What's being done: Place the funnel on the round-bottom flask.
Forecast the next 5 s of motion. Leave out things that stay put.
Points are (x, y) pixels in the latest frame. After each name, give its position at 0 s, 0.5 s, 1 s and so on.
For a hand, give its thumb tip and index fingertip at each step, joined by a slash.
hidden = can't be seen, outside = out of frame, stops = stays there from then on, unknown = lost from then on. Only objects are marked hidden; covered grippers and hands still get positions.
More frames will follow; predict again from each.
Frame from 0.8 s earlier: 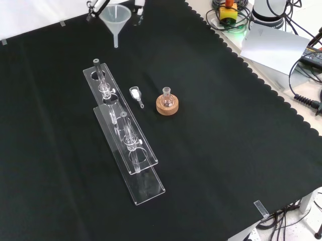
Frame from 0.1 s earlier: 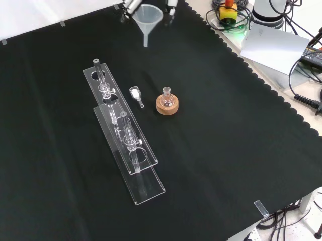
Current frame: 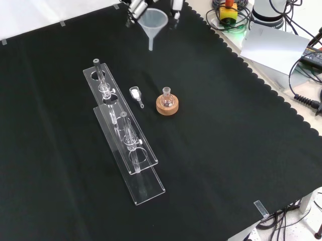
translucent plastic funnel: (152, 23) (160, 38) (167, 52) (170, 57) (170, 58) (170, 60) (170, 64) (169, 67) (168, 69) (167, 70) (167, 72)
white five-fingered robot hand: (172, 27)/(128, 25) (179, 41)/(136, 42) (185, 53)/(144, 57) (187, 58)/(147, 62) (187, 59)/(148, 64) (187, 61)/(147, 66) (187, 65)/(148, 71) (185, 68)/(148, 74) (184, 69)/(146, 75) (183, 70)/(145, 77) (183, 72)/(146, 79)

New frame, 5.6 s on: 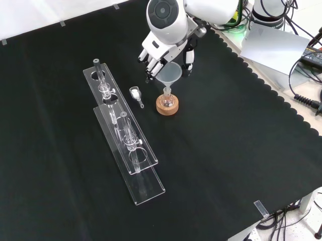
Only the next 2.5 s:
translucent plastic funnel: (168, 75) (168, 76) (166, 80) stops
white five-fingered robot hand: (184, 75)/(147, 82) (184, 76)/(147, 83) (184, 77)/(145, 84) (186, 75)/(144, 82) (186, 66)/(143, 70) (182, 55)/(143, 57)

